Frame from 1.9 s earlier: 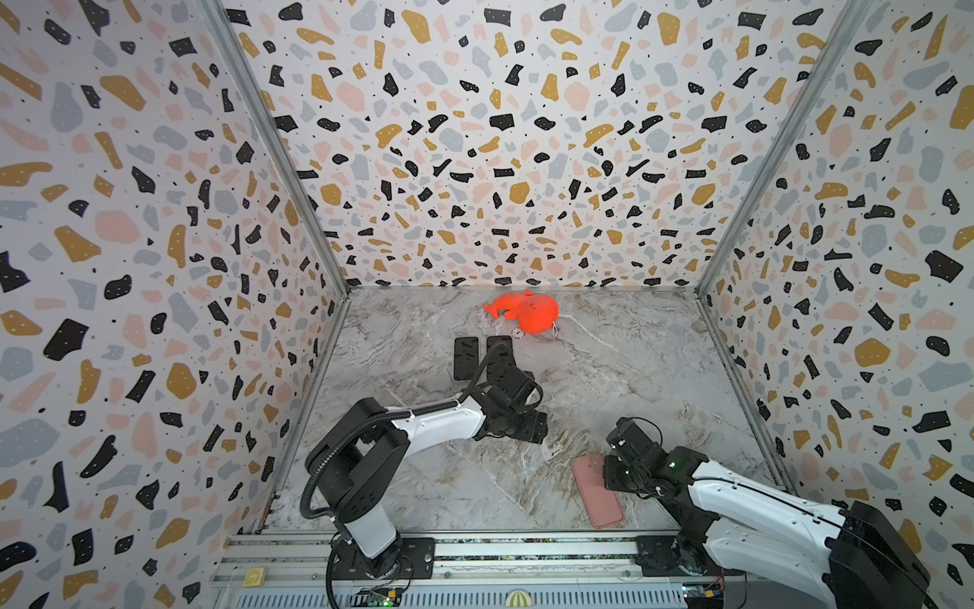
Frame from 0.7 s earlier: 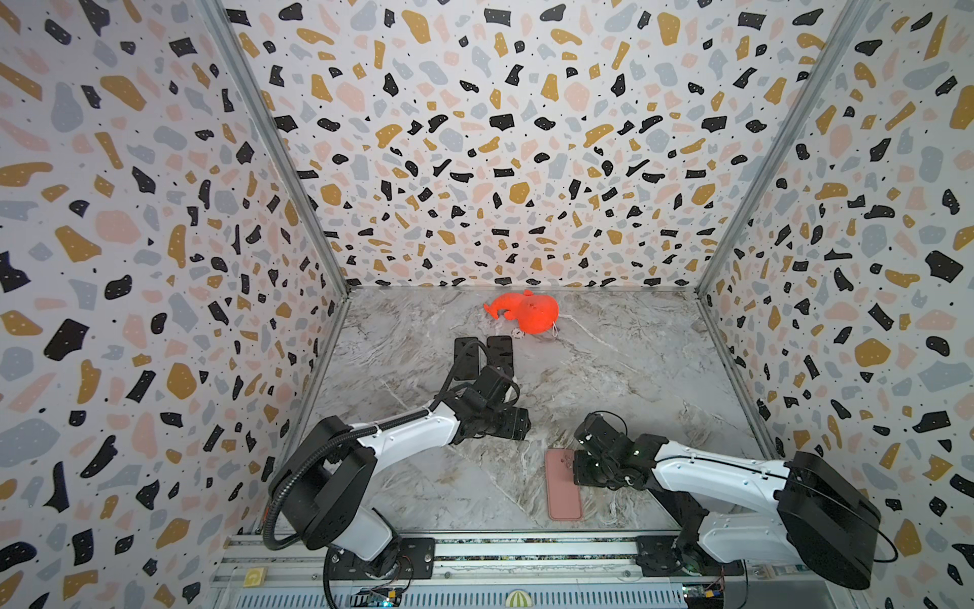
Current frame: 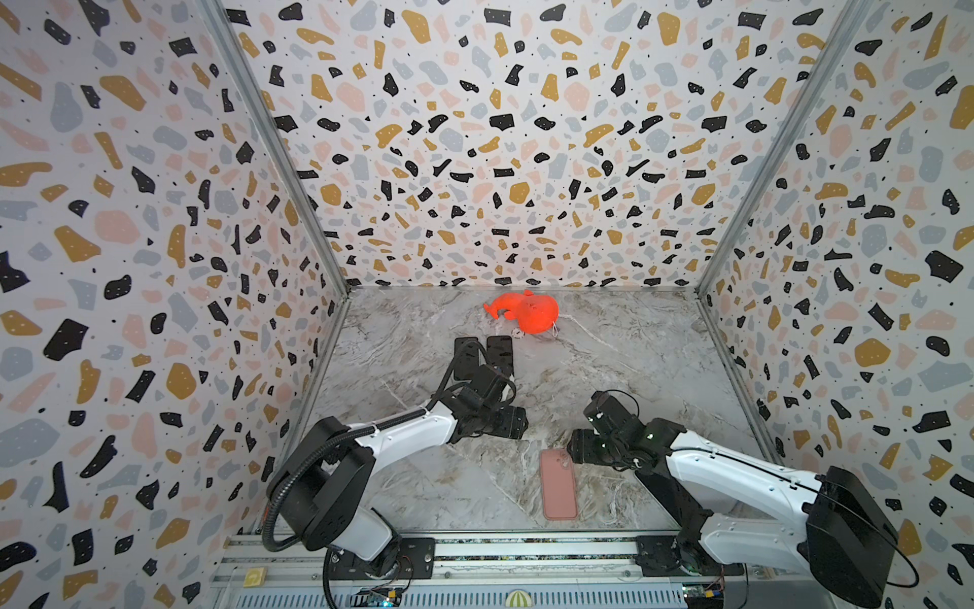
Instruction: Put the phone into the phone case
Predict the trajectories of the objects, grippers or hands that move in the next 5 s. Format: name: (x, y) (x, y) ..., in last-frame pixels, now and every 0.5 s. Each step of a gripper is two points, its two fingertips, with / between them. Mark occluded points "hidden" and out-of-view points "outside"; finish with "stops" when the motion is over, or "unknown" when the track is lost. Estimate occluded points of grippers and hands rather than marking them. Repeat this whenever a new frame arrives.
black phone: (668, 489) (668, 489) (668, 489) (668, 489) (664, 491) (649, 499) (638, 504) stops
robot's left gripper: (499, 421)/(527, 425) (501, 419)/(529, 423) (503, 417)/(531, 422) (504, 417)/(531, 422) (497, 413)/(524, 416) (495, 411)/(523, 413) (505, 419)/(532, 425) (513, 424)/(540, 436) (544, 447)/(561, 479) (595, 484)/(593, 526) (619, 486)/(613, 527)
robot's right gripper: (567, 446)/(593, 450) (619, 413)/(655, 429) (672, 411)/(702, 442) (717, 451)/(729, 480) (670, 452)/(686, 477) (626, 460)/(644, 482) (597, 456)/(620, 474) (597, 440)/(623, 446) (617, 404)/(642, 413) (631, 392)/(649, 405) (637, 393)/(655, 408)

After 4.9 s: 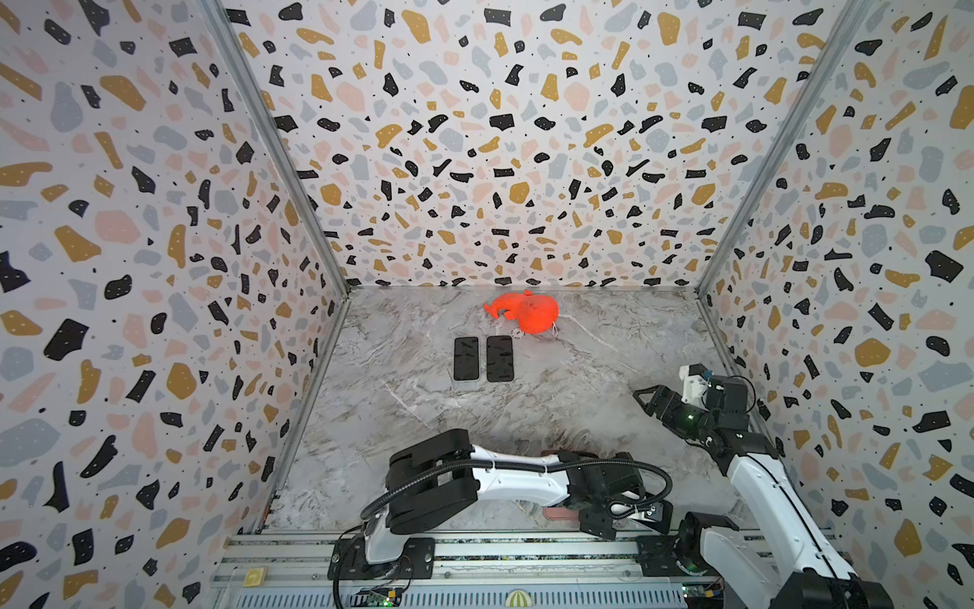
black phone: (638, 505) (638, 505) (632, 496) (623, 482) (605, 451) (602, 439) (596, 437) (587, 437) stops
robot's left gripper: (618, 488)/(612, 529) (622, 481)/(618, 522) (629, 483)/(625, 516) (613, 460)/(612, 489) (593, 429)/(595, 460) (577, 417)/(585, 447) (558, 409)/(572, 435) (548, 391)/(572, 412) (532, 399)/(562, 419) (520, 402)/(552, 419) (522, 410)/(554, 427)
robot's right gripper: (636, 393)/(655, 407) (637, 392)/(656, 407) (638, 392)/(657, 408) (637, 399)/(656, 415) (625, 417)/(640, 432) (621, 417)/(637, 430) (606, 432)/(622, 440) (590, 451)/(609, 455) (584, 457)/(610, 458) (579, 459)/(611, 454) (575, 453)/(605, 447)

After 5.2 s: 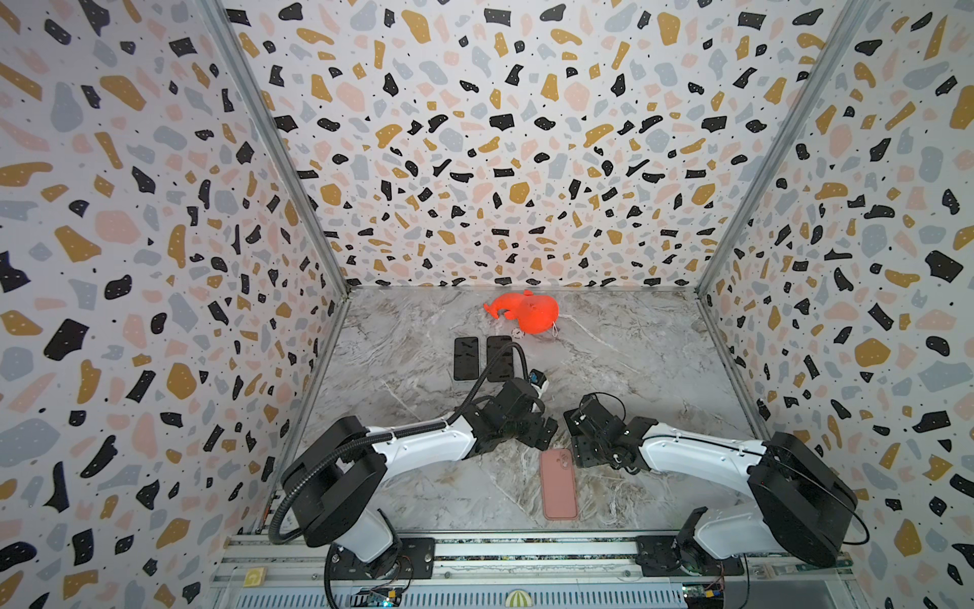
black phone: (584, 437) (584, 432) (587, 434) (587, 434) (587, 434) (589, 429) (591, 422) (593, 408) (594, 400) stops
robot's left gripper: (524, 410)/(555, 426) (527, 412)/(556, 424) (551, 420)/(573, 422) (566, 411)/(577, 409) (570, 412)/(575, 411) (573, 409)/(575, 408) (576, 400)/(577, 400) (572, 389)/(572, 388) (569, 384)/(569, 383) stops
robot's right gripper: (576, 448)/(603, 444) (575, 442)/(602, 440) (577, 444)/(602, 442) (575, 443)/(600, 442) (575, 443)/(600, 442) (577, 442)/(601, 441) (588, 425)/(615, 426) (600, 413)/(620, 423) (604, 418)/(613, 432) (609, 410)/(610, 416) (614, 409)/(614, 410)

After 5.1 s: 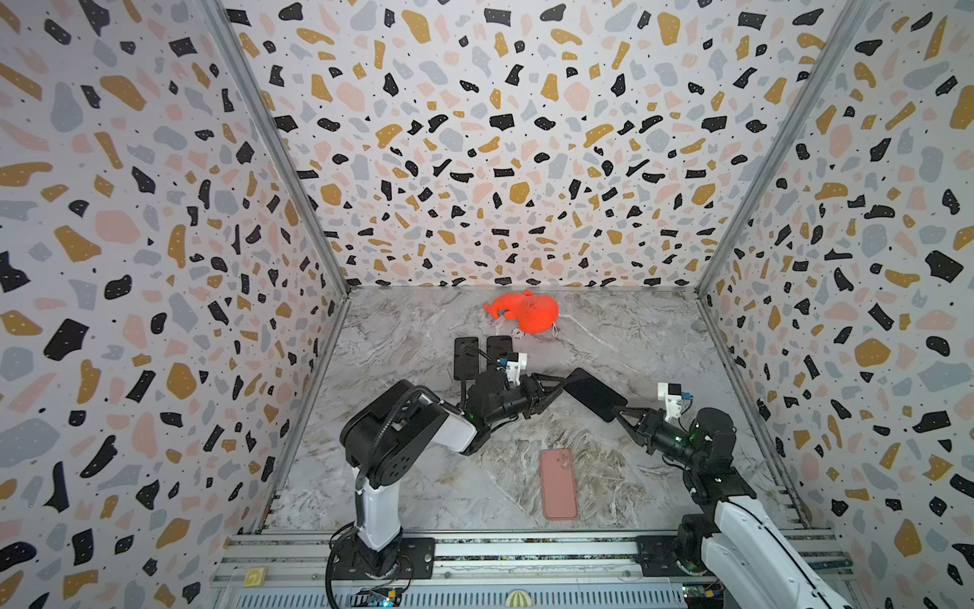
pink phone case: (558, 483) (558, 483) (558, 483) (558, 483) (558, 481) (550, 458) (541, 442) stops
black phone: (595, 394) (603, 403) (605, 403) (606, 403) (605, 405) (602, 406) (597, 408) (589, 416) (584, 417) (570, 431) (557, 442)
robot's left gripper: (561, 389)/(565, 381) (547, 401)/(562, 406) (542, 433)/(553, 446) (549, 445)/(557, 456) (553, 451)/(553, 452) (540, 444)/(540, 444) (506, 431)/(506, 431) (498, 436)/(506, 438) (503, 445)/(521, 448) (499, 439)/(517, 438) (497, 436)/(516, 434)
robot's right gripper: (615, 410)/(616, 411) (621, 416)/(622, 418) (623, 413)/(624, 414) (623, 415)/(624, 416) (623, 416)/(624, 418) (623, 417)/(624, 418) (620, 414)/(621, 415) (610, 423)/(611, 424) (607, 423)/(608, 424) (595, 433)/(596, 434) (579, 445)/(580, 446)

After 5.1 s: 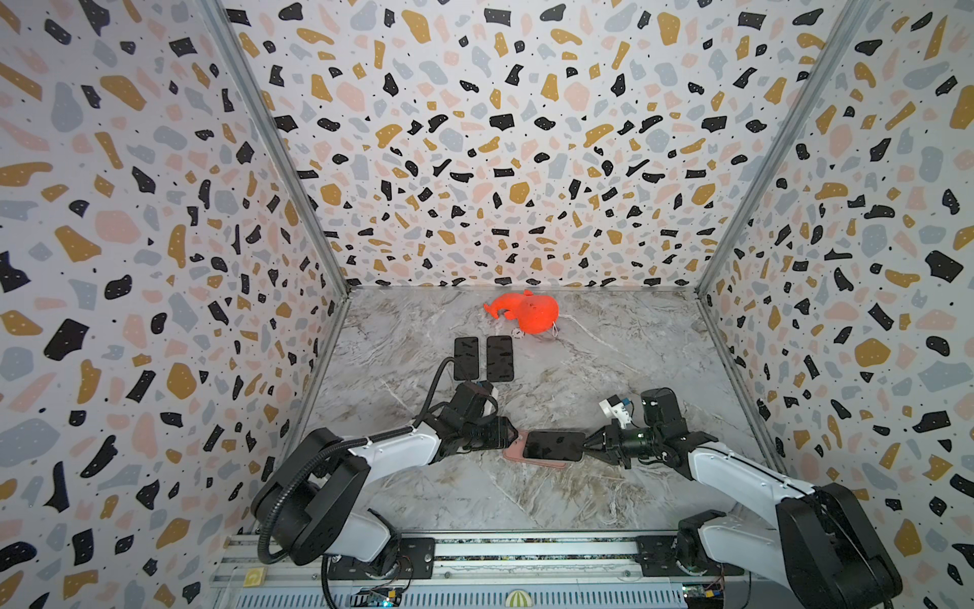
black phone: (554, 445) (551, 446) (548, 446) (545, 446) (540, 445) (539, 442) (540, 438) (539, 436) (535, 436) stops
robot's right gripper: (578, 445)/(579, 447) (575, 447)/(576, 449) (573, 447)/(574, 449) (569, 447)/(571, 448) (564, 448)/(566, 449) (562, 442)/(563, 443) (563, 435)/(564, 436) (561, 434)/(562, 435) (558, 436)/(559, 437) stops

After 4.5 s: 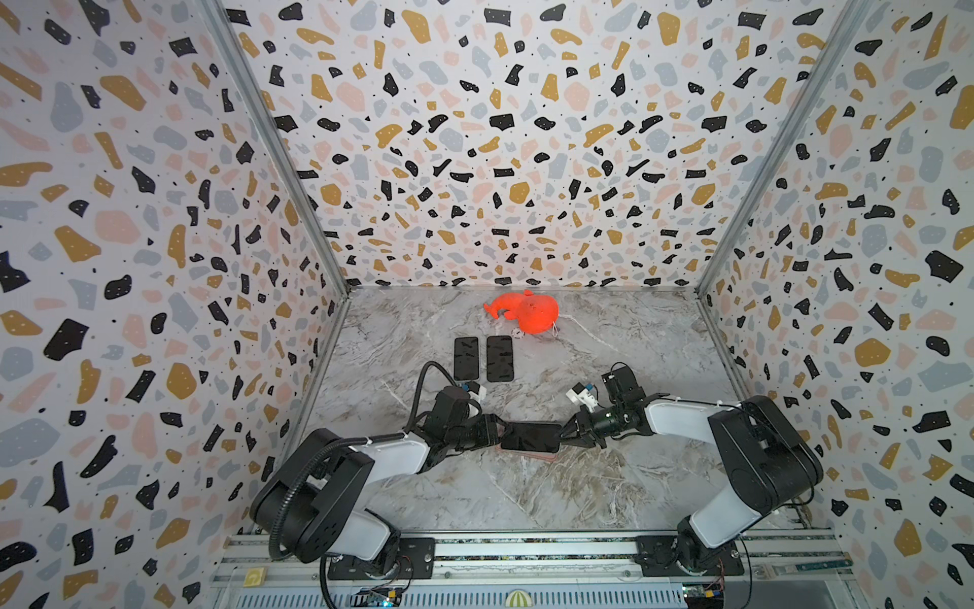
robot's right gripper: (555, 437)/(556, 439) (552, 437)/(553, 438) (550, 438)/(552, 439) (549, 440)/(551, 441) (549, 440)/(557, 445) (558, 440)/(571, 445) (559, 426)/(574, 426) (551, 426)/(566, 425) (554, 435)/(565, 434) (559, 434)/(571, 432) (560, 434)/(573, 432)

